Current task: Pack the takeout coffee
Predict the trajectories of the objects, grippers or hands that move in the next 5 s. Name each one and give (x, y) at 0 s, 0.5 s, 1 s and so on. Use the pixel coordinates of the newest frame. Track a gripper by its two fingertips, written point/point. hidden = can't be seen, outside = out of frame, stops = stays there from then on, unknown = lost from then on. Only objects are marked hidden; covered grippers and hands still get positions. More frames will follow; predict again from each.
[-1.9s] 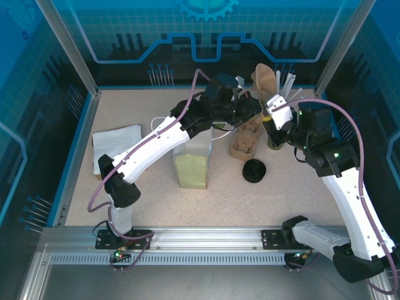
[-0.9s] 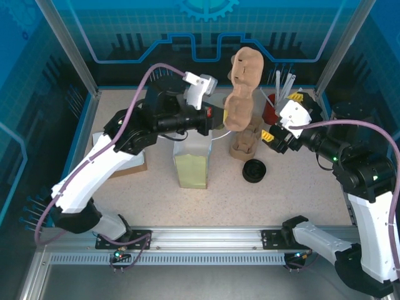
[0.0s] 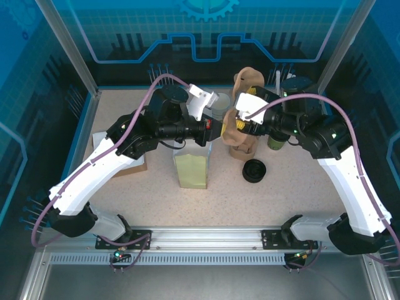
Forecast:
brown pulp cup carrier: (243, 106) (242, 106) (238, 106) (224, 108) (201, 113) (194, 119) (195, 122) (199, 125) (199, 131) (198, 137) (199, 142)
robot's left gripper: (224, 127)/(224, 127) (225, 127)/(225, 127) (217, 125)/(226, 129) (152, 127)/(164, 124) (164, 152)/(176, 147) (172, 149)/(180, 145) (171, 149)/(179, 146) (171, 151)/(178, 148) (174, 148)/(176, 147) (177, 147)/(178, 147) (181, 146)/(181, 146)
robot's right gripper: (239, 120)/(247, 97) (237, 115)/(242, 101) (237, 114)/(241, 102) (223, 115)/(227, 103) (203, 113)/(206, 105) (195, 120)/(197, 116) (196, 122)/(200, 118) (201, 125)/(205, 120) (202, 131)/(205, 124) (201, 138)/(204, 130) (201, 144)/(203, 136)

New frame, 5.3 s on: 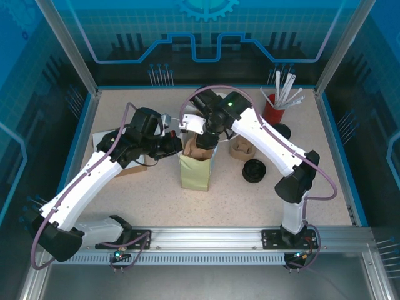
brown pulp cup carrier: (199, 144) (202, 148) (203, 149) (204, 151) (205, 154) (205, 155) (206, 158) (206, 161) (204, 163) (202, 163) (201, 164)
robot's right gripper: (201, 145)/(203, 137) (203, 147)/(205, 138) (203, 150)/(205, 140) (204, 153)/(205, 144) (205, 156)/(206, 147) (206, 157)/(208, 149) (207, 159)/(208, 151) (211, 163)/(213, 155) (210, 166)/(213, 158) (212, 172)/(214, 163) (202, 166)/(206, 152)

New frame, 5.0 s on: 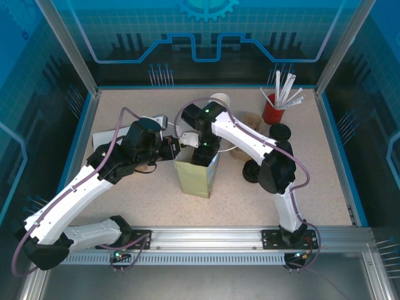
robot's left gripper: (176, 145)/(178, 145) (166, 142)/(175, 141) (147, 141)/(164, 138) (145, 139)/(164, 136) (143, 125)/(164, 123) (157, 103)/(179, 106) (177, 104)/(194, 111) (187, 115)/(192, 118) (182, 121)/(182, 122) (168, 120)/(183, 122) (144, 124)/(169, 124)
robot's right gripper: (202, 166)/(206, 152) (198, 152)/(205, 134) (204, 124)/(218, 104) (236, 126)/(257, 109) (257, 133)/(282, 124) (263, 134)/(290, 128) (264, 135)/(290, 130) (264, 136)/(290, 131) (276, 136)/(301, 135) (275, 141)/(298, 142) (273, 144)/(296, 144)

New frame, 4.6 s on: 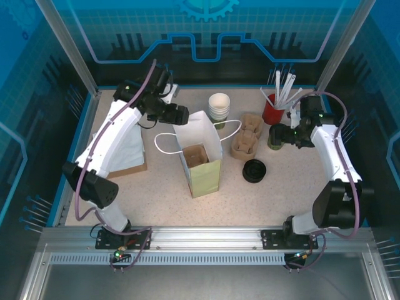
green coffee cup with black lid: (277, 137) (277, 137) (278, 137) (278, 137) (278, 137) (280, 136) (282, 135) (273, 127) (255, 111) (221, 124) (200, 138)
robot's left gripper: (165, 118)/(183, 120) (141, 127)/(165, 126) (133, 133)/(156, 129) (133, 134)/(157, 130) (133, 134)/(156, 130) (133, 134)/(157, 130) (136, 134)/(159, 130) (152, 118)/(173, 118) (168, 114)/(186, 118) (176, 120)/(186, 122) (179, 128)/(184, 128)
robot's right gripper: (275, 141)/(297, 142) (273, 143)/(295, 143) (270, 139)/(292, 139) (269, 136)/(290, 135) (268, 135)/(288, 133) (269, 137)/(287, 136) (274, 134)/(293, 133) (268, 129)/(288, 127) (251, 113)/(271, 109) (215, 126)/(234, 119) (194, 141)/(213, 132)

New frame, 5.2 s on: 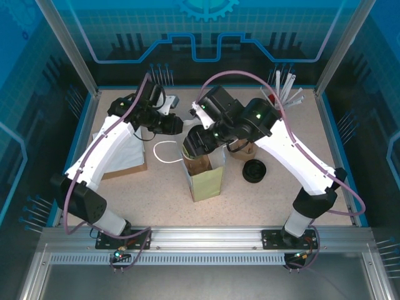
green coffee cup with black lid: (195, 143) (198, 154) (201, 160) (204, 164) (207, 168) (208, 169) (209, 171) (209, 172) (210, 174) stops
robot's left gripper: (177, 129)/(182, 129) (175, 132)/(180, 132) (174, 135)/(179, 134) (173, 136)/(179, 135) (169, 138)/(179, 136) stops
robot's right gripper: (190, 148)/(209, 137) (193, 156)/(212, 146) (193, 161)/(212, 150) (195, 165)/(213, 155) (198, 169)/(216, 159) (200, 172)/(217, 161) (201, 174)/(218, 164) (201, 176)/(218, 166) (201, 180)/(218, 170) (202, 182)/(219, 173) (202, 182)/(218, 174)

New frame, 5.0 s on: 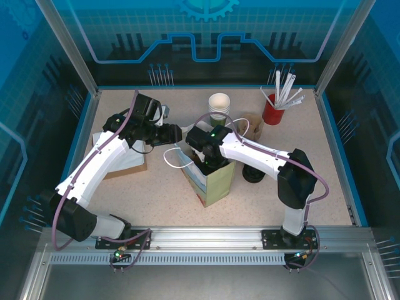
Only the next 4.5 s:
robot's left gripper: (168, 140)/(180, 137) (168, 139)/(180, 137) (168, 139)/(180, 137) (167, 139)/(180, 137) (167, 140)/(181, 137) (161, 136)/(179, 132) (149, 130)/(169, 124) (145, 129)/(165, 124) stops
robot's right gripper: (202, 182)/(218, 174) (201, 183)/(218, 174) (201, 183)/(218, 174) (201, 183)/(217, 174) (201, 183)/(217, 174) (201, 183)/(217, 174) (200, 183)/(217, 173) (201, 183)/(220, 172) (200, 178)/(220, 166) (198, 165)/(219, 153)

